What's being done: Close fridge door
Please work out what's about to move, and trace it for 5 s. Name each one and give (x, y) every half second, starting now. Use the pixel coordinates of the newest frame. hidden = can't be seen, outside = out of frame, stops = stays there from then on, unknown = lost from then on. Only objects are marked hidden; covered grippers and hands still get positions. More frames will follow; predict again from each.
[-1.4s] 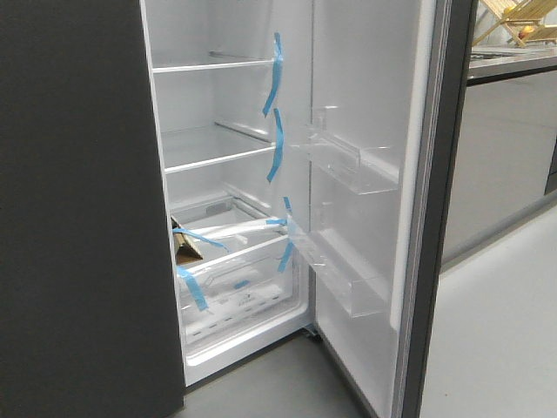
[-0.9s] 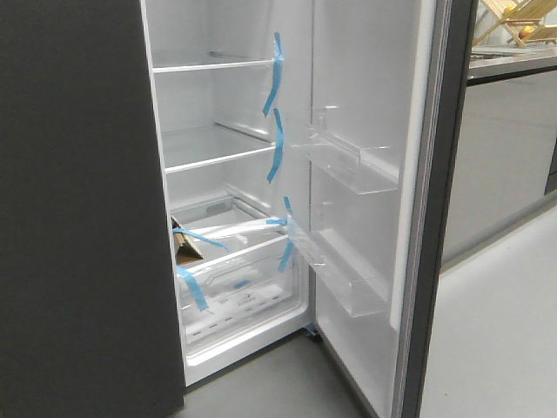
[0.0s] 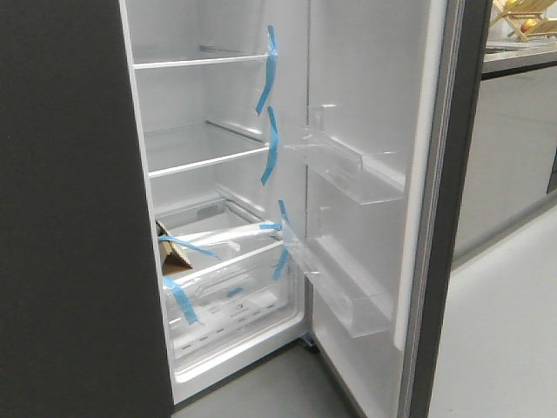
dark grey fridge door with clear bins: (388, 195) (400, 198) (413, 201) (419, 204) (422, 207) (424, 210) (425, 212) stops

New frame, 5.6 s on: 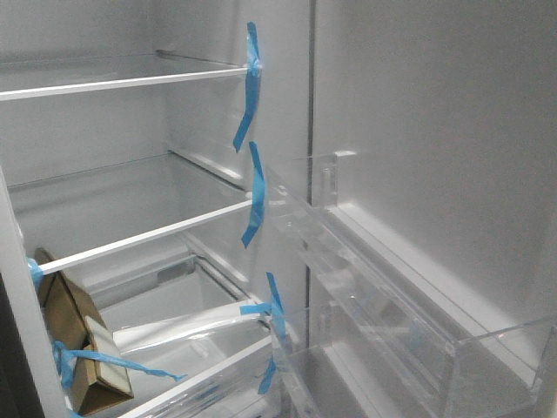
dark grey fridge door with clear bins: (425, 216) (425, 216) (425, 216) (425, 216) (425, 216) (425, 216) (425, 216) (424, 216) (420, 215) (405, 214) (355, 212)

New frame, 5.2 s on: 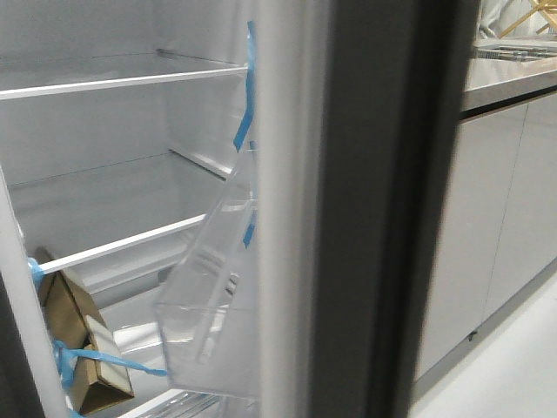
dark grey fridge door with clear bins: (335, 211) (237, 207) (213, 206) (199, 206) (195, 206) (184, 206) (175, 206) (169, 207) (168, 207) (165, 207) (162, 207)

